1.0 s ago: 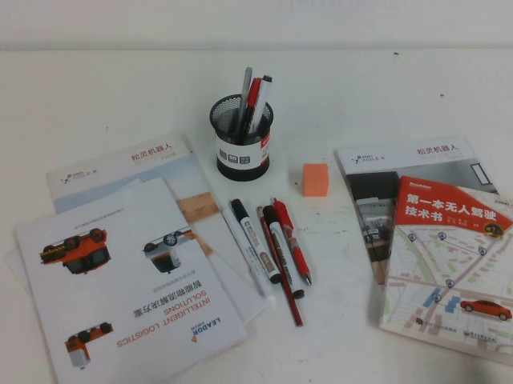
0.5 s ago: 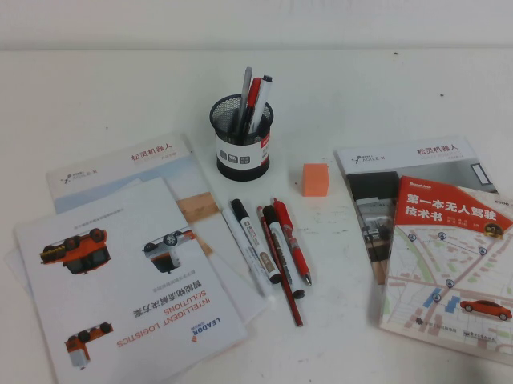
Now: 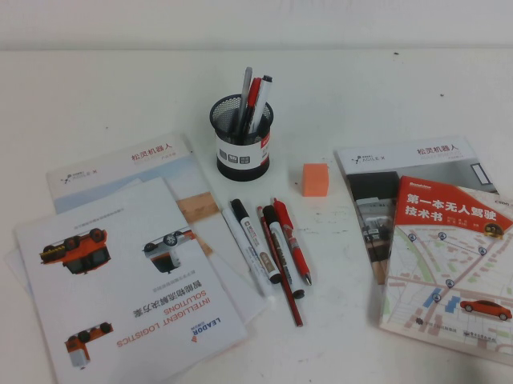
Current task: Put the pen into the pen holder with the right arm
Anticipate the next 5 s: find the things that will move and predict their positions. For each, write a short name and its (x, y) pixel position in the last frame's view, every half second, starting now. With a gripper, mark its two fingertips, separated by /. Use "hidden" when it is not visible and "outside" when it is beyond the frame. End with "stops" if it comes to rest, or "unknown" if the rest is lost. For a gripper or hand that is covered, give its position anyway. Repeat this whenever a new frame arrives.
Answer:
red retractable pen: (293, 241) (293, 241) (293, 241) (293, 241) (293, 241) (292, 241) (292, 242) (292, 242) (295, 243) (273, 196) (249, 101)
white marker with black cap: (283, 251) (283, 251) (283, 251) (283, 251) (283, 251) (283, 251) (283, 251) (283, 251) (281, 252) (290, 245) (318, 231)
black robot gripper: outside outside outside outside (487, 234)/(494, 214) (430, 234)/(442, 217) (358, 235)/(377, 221) (287, 235)/(312, 225) (285, 237)/(299, 230) (248, 190)/(257, 180) (235, 104)/(238, 91)

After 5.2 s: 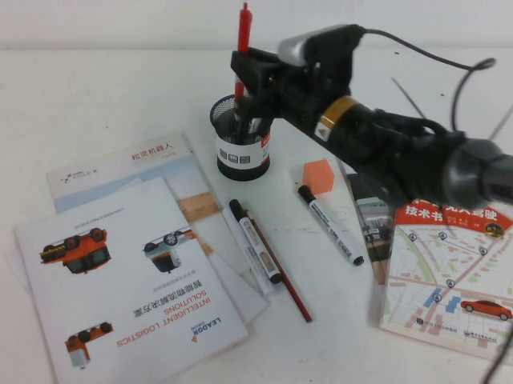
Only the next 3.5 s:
red retractable pen: (241, 62) (236, 100) (240, 112) stops
black robot gripper: (235, 69)/(235, 56) (242, 99)/(236, 73) (300, 137)/(313, 100) (388, 216)/(390, 160) outside outside outside outside

